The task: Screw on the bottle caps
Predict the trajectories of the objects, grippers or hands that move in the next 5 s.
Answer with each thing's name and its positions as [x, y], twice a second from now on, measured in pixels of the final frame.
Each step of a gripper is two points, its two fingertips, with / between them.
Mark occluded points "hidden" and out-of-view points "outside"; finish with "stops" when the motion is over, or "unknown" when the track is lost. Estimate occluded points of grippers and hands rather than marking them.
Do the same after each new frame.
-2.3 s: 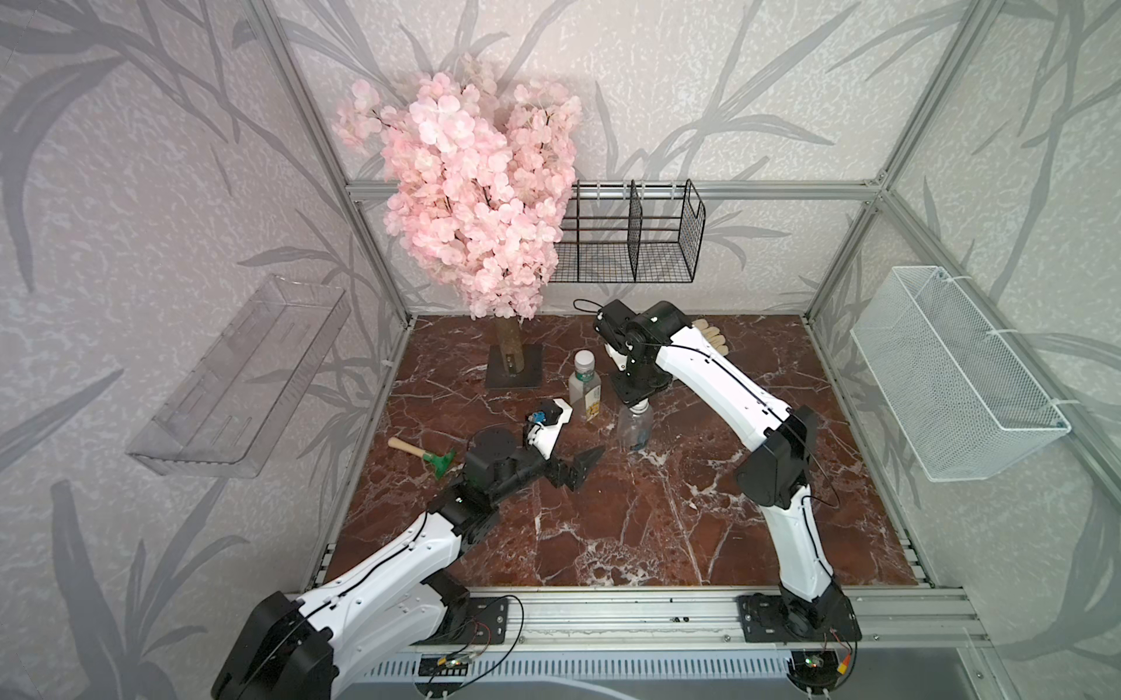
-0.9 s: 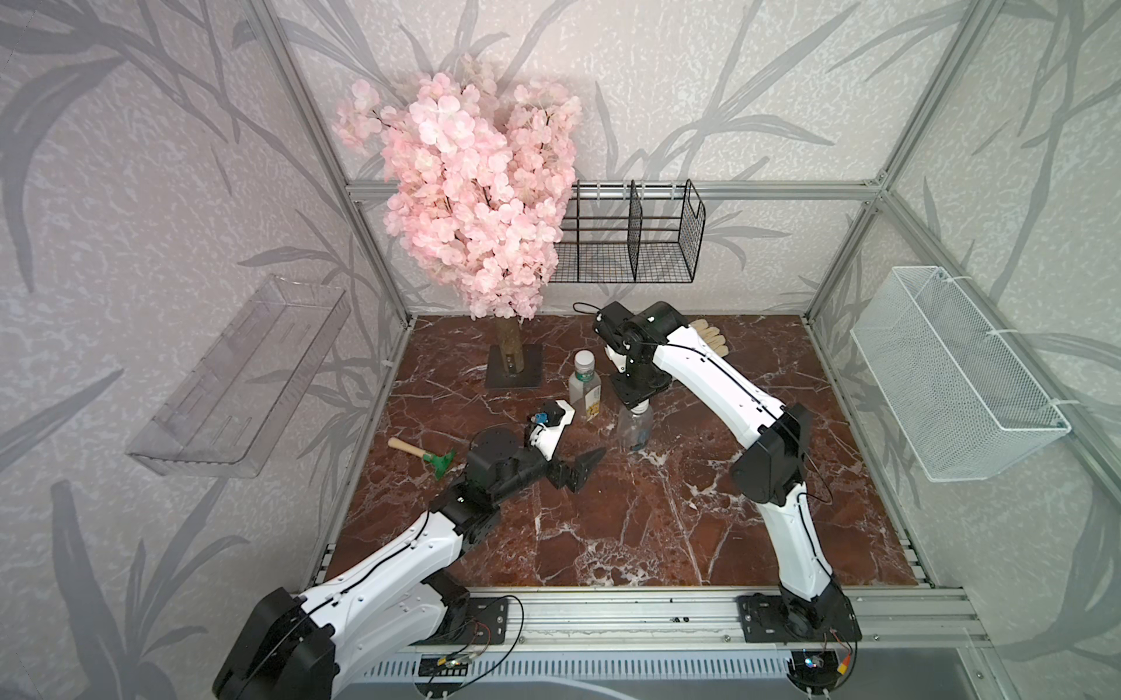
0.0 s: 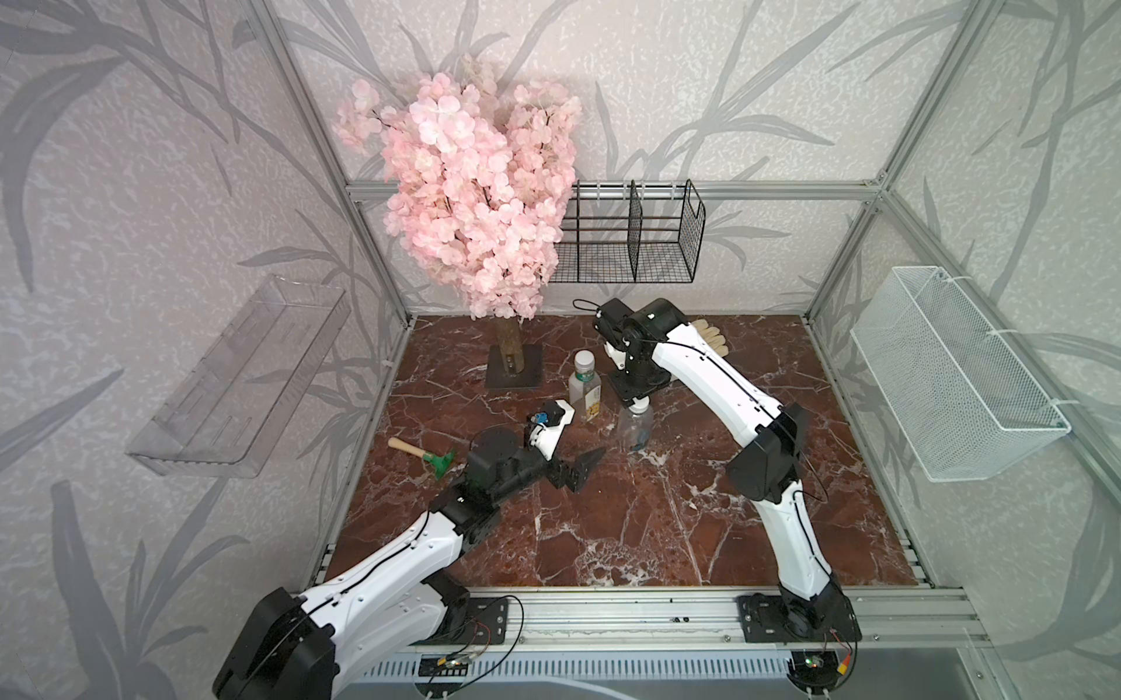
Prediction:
robot's right gripper: [625, 402]/[648, 391] [618, 392]/[652, 377] [635, 385]/[670, 371] [636, 393]/[671, 379] [634, 401]/[668, 387] [628, 387]/[663, 375] [634, 385]/[670, 372] [644, 399]/[680, 386] [644, 403]/[680, 391] [632, 398]/[665, 385] [629, 413]/[657, 398]

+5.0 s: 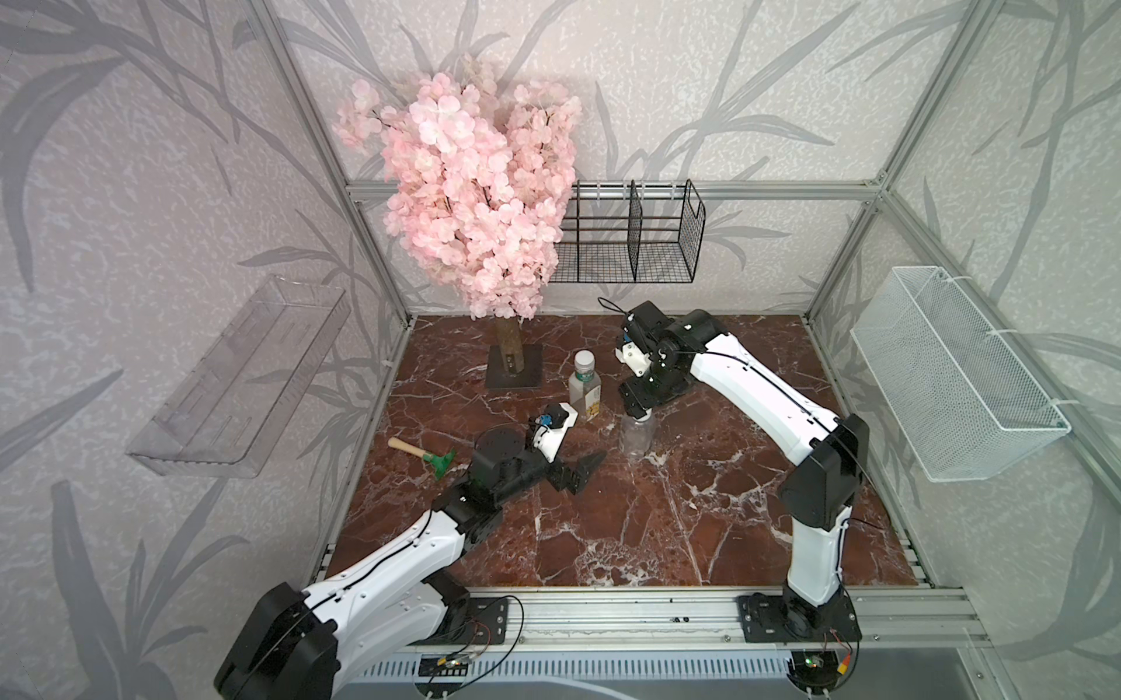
clear plastic bottle: [638, 430] [638, 430] [638, 430] [640, 429] [645, 432] [640, 446] [629, 461] [624, 467] stops
white bottle cap: [641, 408] [641, 408] hidden hidden hidden hidden [653, 440] [649, 444] stops
robot's left gripper: [572, 421]/[605, 454] [572, 421]/[605, 454] [572, 421]/[605, 454] [571, 420]/[604, 453] [583, 418]/[613, 457] [610, 436]/[634, 483] [617, 444]/[636, 491] [620, 449]/[637, 493] stops
robot's right gripper: [628, 412]/[657, 398] [631, 415]/[654, 403] [632, 416]/[648, 407] [634, 417]/[651, 408] [647, 416]/[664, 407] [652, 428]/[668, 419] [645, 451]/[659, 437] [644, 454]/[656, 439] stops

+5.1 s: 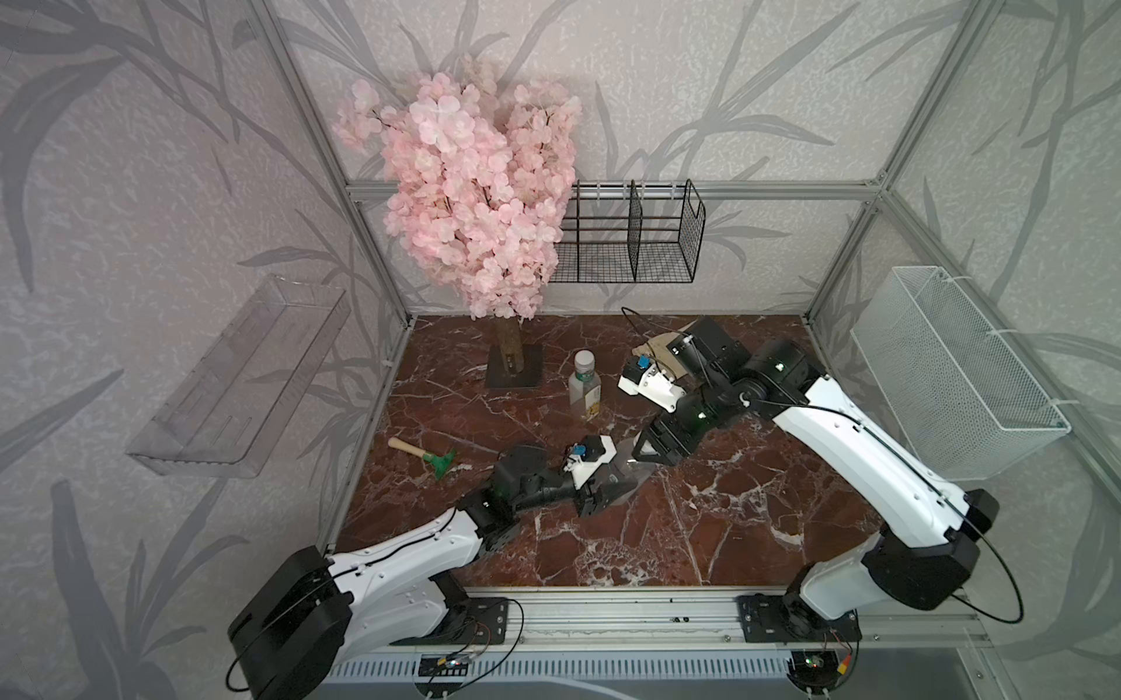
clear plastic bottle: [618, 473] [622, 475] [622, 478] [622, 480] [622, 480] [621, 479] [617, 476] [608, 467] [600, 454] stops
white bottle cap: [645, 450] [647, 450] [647, 453] [648, 455] [647, 454] [645, 453] [641, 450] [632, 440] [621, 426] [617, 420] [622, 429]
robot's left gripper: [623, 455]/[635, 485] [622, 462]/[633, 492] [624, 466]/[633, 496] [624, 466]/[633, 496] [624, 466]/[633, 496] [624, 466]/[633, 496] [619, 466]/[630, 495] [607, 454]/[621, 481] [594, 438]/[612, 462] [588, 433]/[609, 456] [603, 448]/[620, 474]
robot's right gripper: [635, 457]/[652, 434] [644, 456]/[658, 420] [657, 472]/[651, 427] [654, 475]/[642, 434] [649, 473]/[641, 437] [646, 466]/[641, 442] [641, 465]/[638, 444] [625, 450]/[631, 432] [611, 425]/[627, 415] [603, 418]/[626, 411] [628, 414]/[653, 387]

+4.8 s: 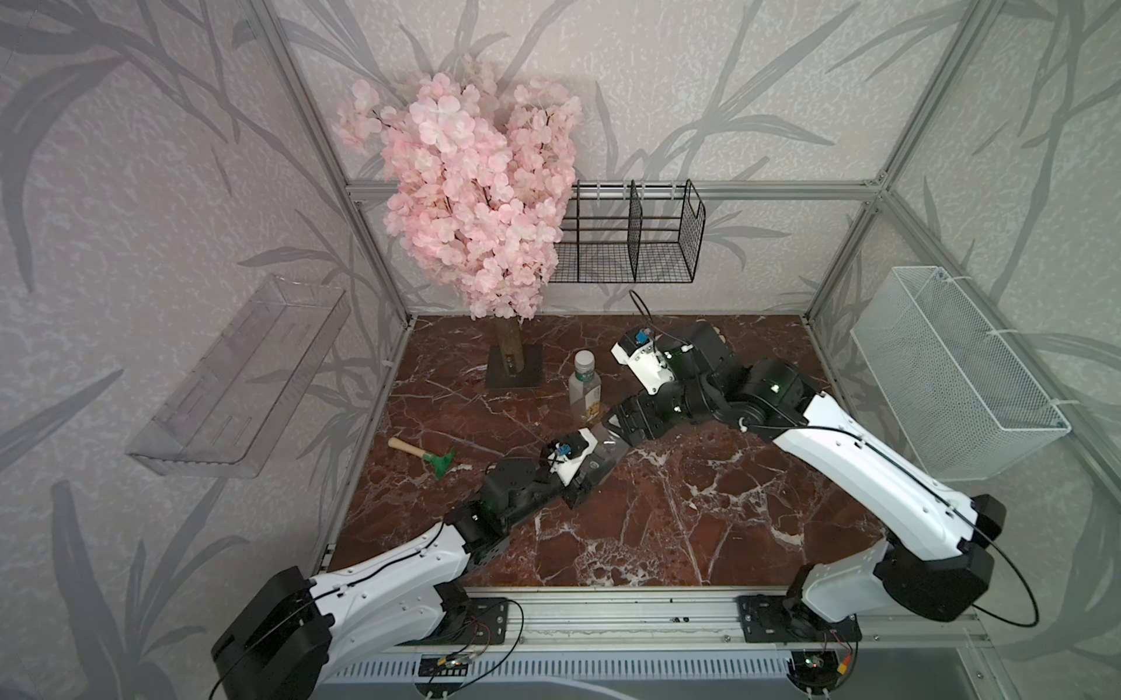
clear plastic bottle: [597, 450] [609, 468] [618, 483] [618, 485] [618, 485] [618, 485] [618, 485] [618, 485] [617, 483] [615, 481] [606, 473]
white bottle cap: [617, 420] [631, 441] [643, 459] [643, 460] [643, 460] [643, 460] [643, 460] [643, 460] [641, 459] [639, 457] [631, 446]
robot's left gripper: [594, 439]/[613, 463] [614, 462]/[626, 490] [619, 469]/[629, 499] [619, 471]/[629, 500] [619, 471]/[629, 501] [619, 471]/[629, 501] [619, 471]/[629, 501] [619, 471]/[629, 501] [619, 472]/[629, 502] [614, 467]/[625, 496] [603, 455]/[618, 483]
robot's right gripper: [604, 421]/[638, 398] [644, 433]/[651, 396] [661, 482]/[649, 428] [661, 493]/[647, 436] [652, 481]/[638, 438] [650, 480]/[638, 441] [649, 478]/[639, 446] [646, 476]/[638, 450] [645, 475]/[639, 453] [638, 470]/[636, 449] [627, 458]/[633, 440]

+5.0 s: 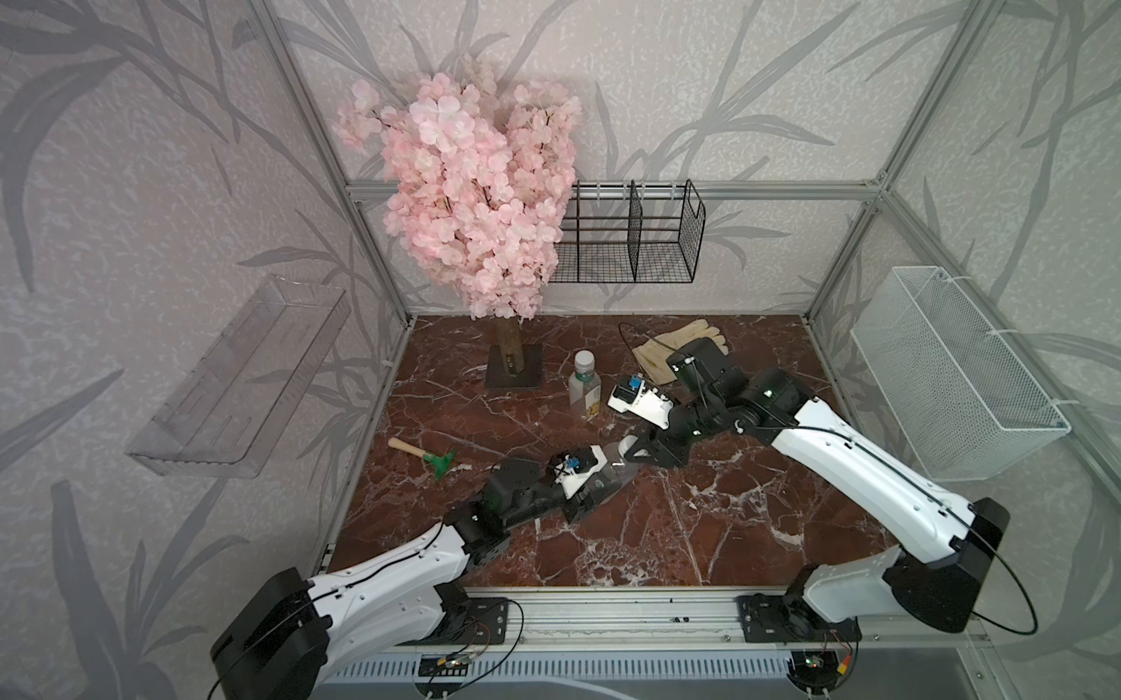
clear plastic bottle: [606, 473] [597, 464] [590, 459] [583, 454] [576, 450] [591, 460] [606, 474] [613, 481] stops
robot's left gripper: [603, 455]/[618, 483] [592, 444]/[610, 470] [582, 436]/[602, 460] [576, 434]/[597, 456] [573, 428]/[595, 449] [587, 436]/[606, 460] [610, 458]/[623, 487] [617, 466]/[627, 497] stops
robot's right gripper: [627, 458]/[633, 440] [613, 444]/[626, 431] [599, 432]/[619, 426] [594, 429]/[615, 425] [586, 440]/[621, 429] [628, 465]/[649, 417] [651, 479]/[640, 425] [652, 482]/[634, 435] [646, 475]/[633, 439] stops

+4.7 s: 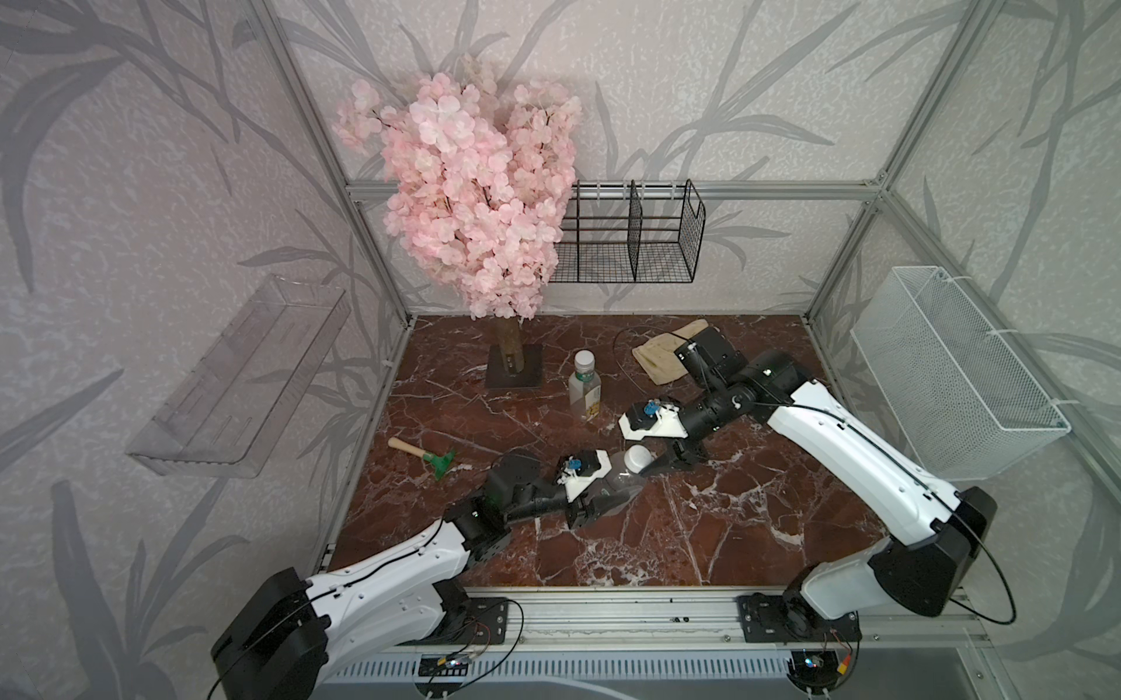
clear plastic bottle: [613, 481] [613, 481] [613, 481] [613, 481] [611, 477] [605, 470] [599, 465] [594, 463] [598, 463] [603, 471] [604, 473]
white bottle cap: [638, 459] [638, 459] [638, 459] [637, 457] [634, 452] [627, 444] [620, 439] [615, 435] [620, 437] [626, 444] [627, 446]
robot's left gripper: [616, 467]/[627, 497] [616, 467]/[627, 497] [616, 467]/[627, 498] [616, 467]/[627, 497] [613, 462]/[625, 491] [604, 456]/[618, 483] [593, 451]/[610, 476] [589, 447]/[607, 471] [599, 446]/[615, 473] [606, 453]/[620, 482] [608, 454]/[621, 484]
robot's right gripper: [641, 476]/[629, 444] [641, 474]/[630, 444] [641, 474]/[630, 443] [641, 470]/[633, 447] [636, 463]/[632, 442] [626, 455]/[628, 435] [612, 443]/[623, 428] [606, 435]/[623, 422] [618, 441]/[631, 412] [639, 472]/[634, 430] [630, 463]/[625, 428]

